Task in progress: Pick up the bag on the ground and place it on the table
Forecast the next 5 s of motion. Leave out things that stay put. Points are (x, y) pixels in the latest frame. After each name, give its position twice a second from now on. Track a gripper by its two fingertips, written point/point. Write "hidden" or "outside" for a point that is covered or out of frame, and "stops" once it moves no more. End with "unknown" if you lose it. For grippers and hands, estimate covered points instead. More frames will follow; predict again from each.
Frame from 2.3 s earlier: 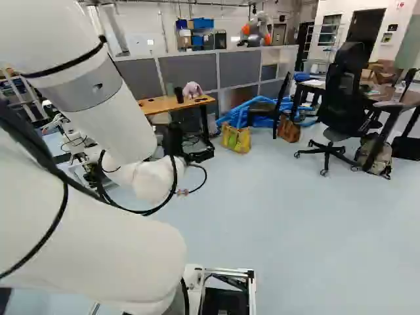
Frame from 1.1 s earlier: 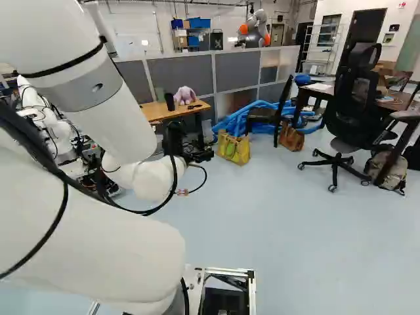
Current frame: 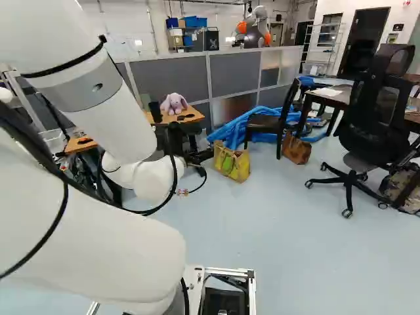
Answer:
yellow and tan tote bag: (232, 163) (231, 172) (229, 181) (227, 190) (224, 203) (222, 217) (221, 220) (220, 223) stops
black two-finger gripper: (213, 153)/(201, 129) (213, 153)/(201, 129) (213, 153)/(201, 129) (213, 153)/(201, 129) (213, 153)/(201, 129) (213, 153)/(201, 129) (216, 154)/(205, 129) (219, 155)/(210, 129) (222, 157)/(215, 130) (224, 164)/(222, 134) (222, 171)/(225, 140)

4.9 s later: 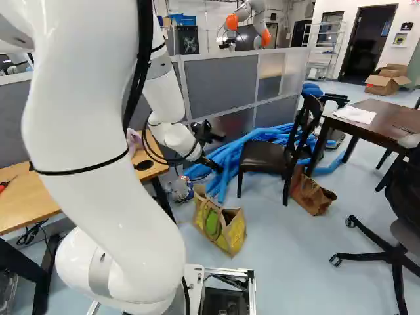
black two-finger gripper: (222, 171)/(224, 139) (222, 175)/(228, 144) (224, 176)/(231, 147) (227, 177)/(233, 148) (228, 180)/(232, 152) (229, 183)/(232, 156) (230, 186)/(227, 161) (229, 188)/(214, 175) (228, 190)/(204, 193) (227, 195)/(205, 201) (226, 200)/(207, 207)

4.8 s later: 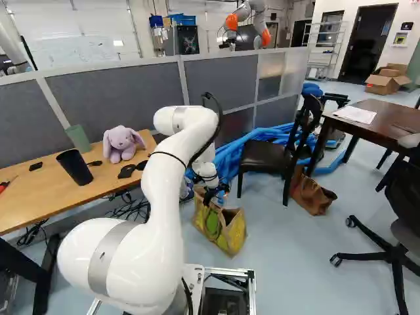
yellow and tan tote bag: (220, 226) (220, 226) (220, 226) (220, 226) (220, 226) (220, 226) (222, 225) (223, 220) (223, 218) (222, 216) (221, 214)
black two-finger gripper: (226, 198)/(206, 205) (226, 203)/(207, 209) (226, 208)/(208, 213) (226, 211)/(208, 217) (223, 215)/(211, 219) (219, 216)/(215, 217) (219, 214)/(215, 215) (219, 210)/(215, 211) (218, 206)/(214, 208) (218, 203)/(214, 204) (218, 199)/(214, 201)

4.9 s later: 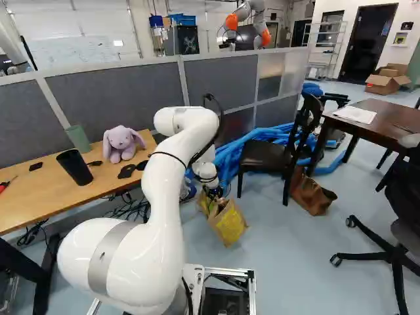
yellow and tan tote bag: (222, 215) (220, 211) (217, 207) (215, 201) (214, 196) (214, 191) (212, 185) (212, 179) (213, 173) (212, 168) (209, 165)
black two-finger gripper: (218, 200)/(214, 201) (217, 197)/(213, 198) (217, 194)/(213, 195) (216, 188)/(212, 190) (216, 184)/(212, 186) (215, 179)/(211, 181) (214, 173)/(210, 175) (216, 167)/(212, 169) (217, 161)/(213, 162) (217, 156)/(213, 157) (216, 151)/(212, 153)

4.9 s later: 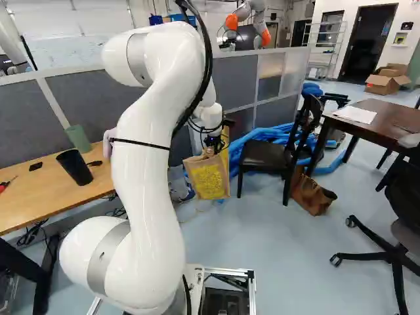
yellow and tan tote bag: (209, 166) (209, 162) (210, 157) (210, 153) (211, 148) (209, 145) (207, 141) (205, 137) (203, 134) (203, 129) (203, 123)
black two-finger gripper: (216, 152)/(212, 154) (216, 148)/(212, 149) (216, 143)/(212, 144) (215, 138)/(212, 139) (215, 133)/(211, 134) (214, 127)/(210, 128) (213, 121)/(209, 123) (211, 116)/(207, 117) (209, 110)/(205, 111) (209, 103)/(205, 104) (210, 96)/(206, 97)

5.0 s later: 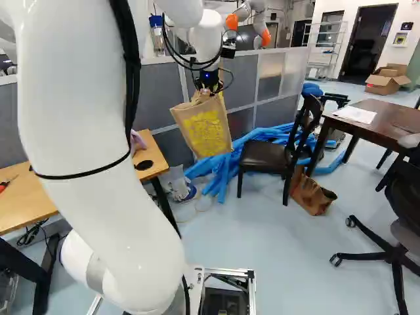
yellow and tan tote bag: (203, 123) (201, 119) (200, 114) (198, 109) (198, 105) stops
black two-finger gripper: (210, 96)/(206, 97) (209, 89)/(205, 90) (208, 82)/(204, 83) (208, 74)/(204, 75) (207, 70)/(203, 71) stops

